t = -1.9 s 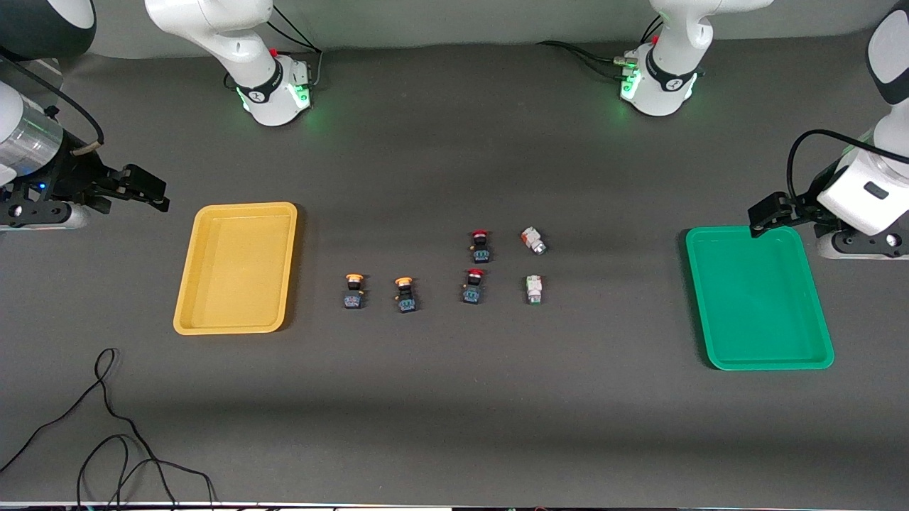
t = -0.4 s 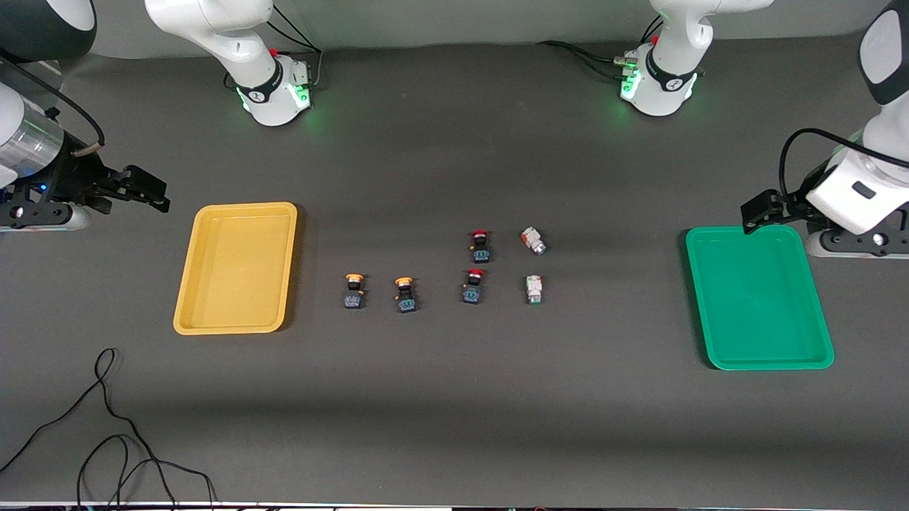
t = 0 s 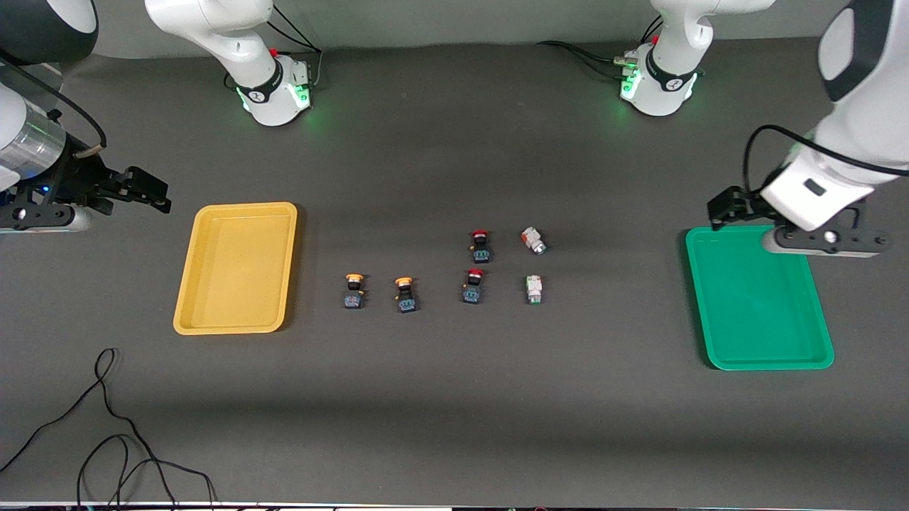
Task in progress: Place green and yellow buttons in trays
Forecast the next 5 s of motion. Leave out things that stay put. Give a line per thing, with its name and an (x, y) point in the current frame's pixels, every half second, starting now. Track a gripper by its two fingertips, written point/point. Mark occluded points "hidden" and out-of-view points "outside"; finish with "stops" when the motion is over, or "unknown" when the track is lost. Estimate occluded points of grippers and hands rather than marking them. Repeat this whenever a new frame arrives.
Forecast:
yellow-capped black button: (354, 291) (354, 291) (354, 291) (354, 291) (354, 291) (354, 291) (355, 291) (346, 284) (297, 258) (249, 244) (232, 258)
white button with orange marking: (533, 240) (533, 240) (533, 240) (533, 240) (533, 240) hidden hidden (554, 216) (632, 224) (717, 251) (743, 292)
robot's left gripper: (715, 226)/(773, 228) (612, 209)/(664, 200) (525, 194)/(569, 179) (530, 218)/(568, 204) (532, 242)/(565, 227) (522, 250)/(551, 235) (521, 241)/(533, 236) (531, 235)/(543, 228) (614, 213)/(629, 205) (757, 237)/(775, 235) (756, 293)/(773, 293)
robot's right gripper: (114, 210)/(168, 208) (143, 205)/(194, 206) (232, 215)/(281, 218) (282, 252)/(326, 255) (308, 276)/(347, 280) (328, 289)/(364, 294) (341, 292)/(370, 295) (346, 295)/(362, 296) (297, 259)/(315, 262) (211, 240)/(230, 243) (205, 258)/(222, 259)

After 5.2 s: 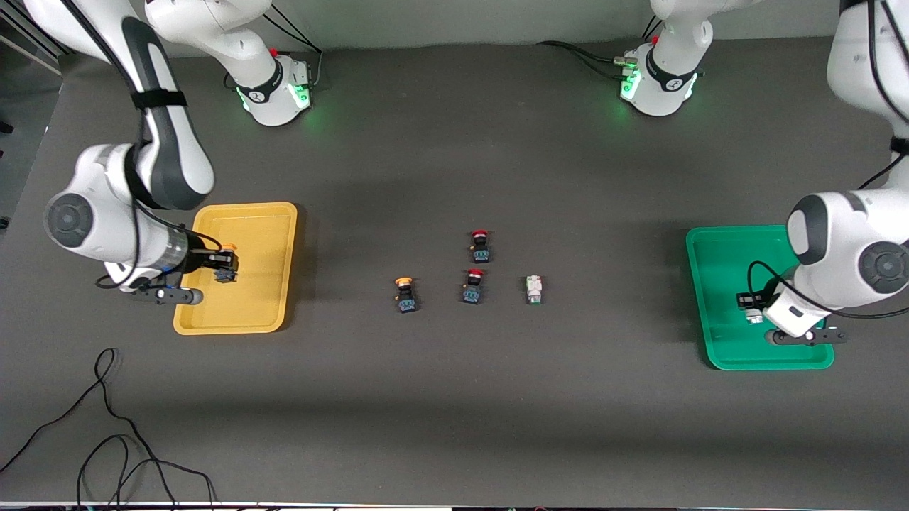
yellow-capped black button: (224, 264) (244, 274) (253, 277) hidden hidden hidden (256, 278) stops
yellow-capped black button: (405, 294) (405, 294) (405, 294) (405, 294) (405, 294) (405, 294) (406, 294) (408, 294) (410, 295) (336, 271) (230, 241)
white button with orange marking: (754, 309) (740, 304) stops
robot's left gripper: (742, 305)/(757, 304) (725, 299)/(751, 297) (767, 283)/(814, 279) (766, 276)/(819, 279) (627, 284)/(676, 282) (542, 277)/(587, 270) (523, 291)/(562, 285) (508, 286)/(544, 282) (520, 285)/(538, 284) (526, 290)/(539, 289) (586, 249)/(603, 245)
robot's right gripper: (218, 265)/(235, 266) (237, 276)/(253, 277) (245, 278)/(262, 280) (233, 268)/(269, 271) (254, 256)/(295, 260) (332, 265)/(372, 269) (377, 289)/(413, 293) (389, 296)/(422, 299) (400, 302)/(417, 303) (358, 284)/(377, 287) (226, 245)/(248, 248)

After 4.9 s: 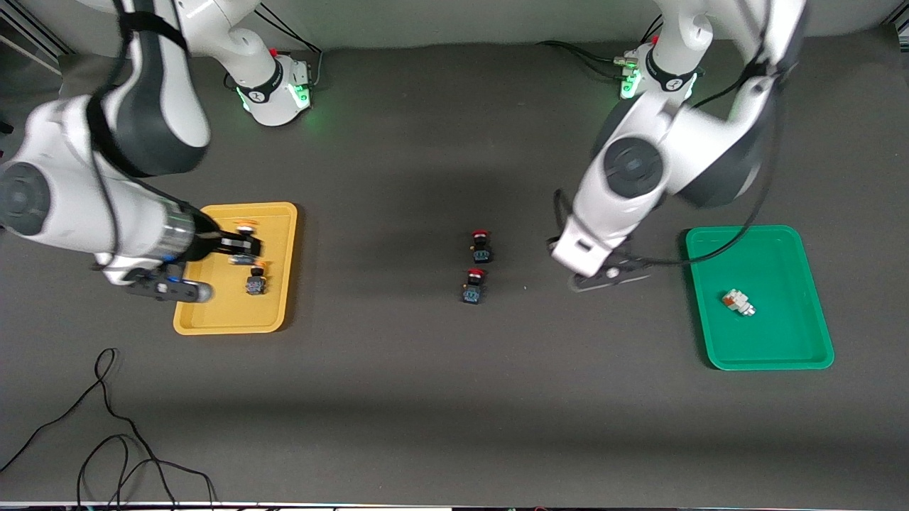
yellow-capped black button: (244, 243) (198, 245) (188, 257) (200, 267) (215, 274) (220, 280) stops
robot's left gripper: (569, 257)/(585, 254) (738, 247)/(755, 246) (798, 273)/(813, 272) (776, 289)/(791, 289) (791, 286)/(832, 284) (850, 224)/outside (790, 213)/(859, 221) (762, 225)/(826, 229) (757, 226)/(816, 226) stops
robot's right gripper: (245, 249)/(266, 252) (171, 246)/(192, 246) (171, 267)/(190, 265) (192, 270)/(209, 269) (210, 279)/(226, 278) (206, 282)/(229, 280) (186, 281)/(222, 276) (132, 265)/(174, 260) (76, 230)/(129, 224) (81, 226)/(136, 224) (105, 224)/(160, 224)

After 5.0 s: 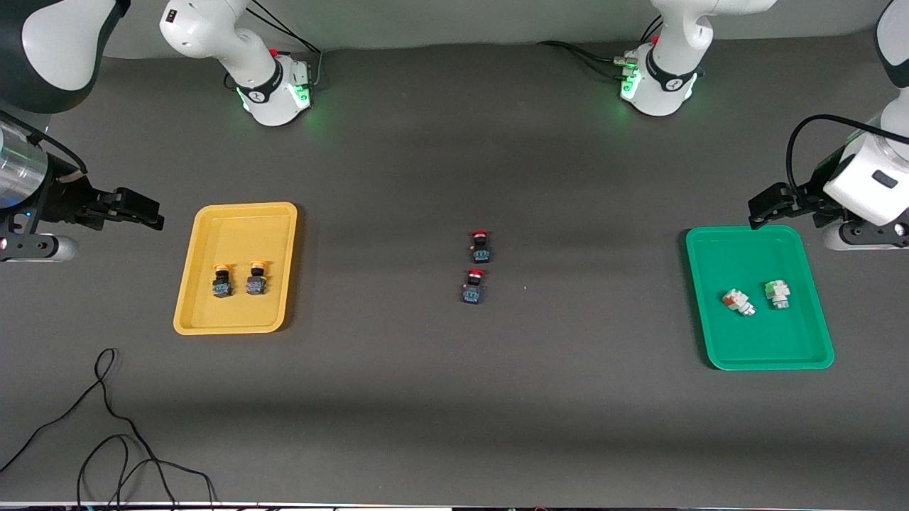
robot's right gripper: (105, 224)/(160, 224) (109, 223)/(164, 223) (120, 234)/(173, 236) (102, 233)/(157, 234) (99, 224)/(154, 226) (100, 210)/(154, 210) (104, 205)/(157, 206) stops

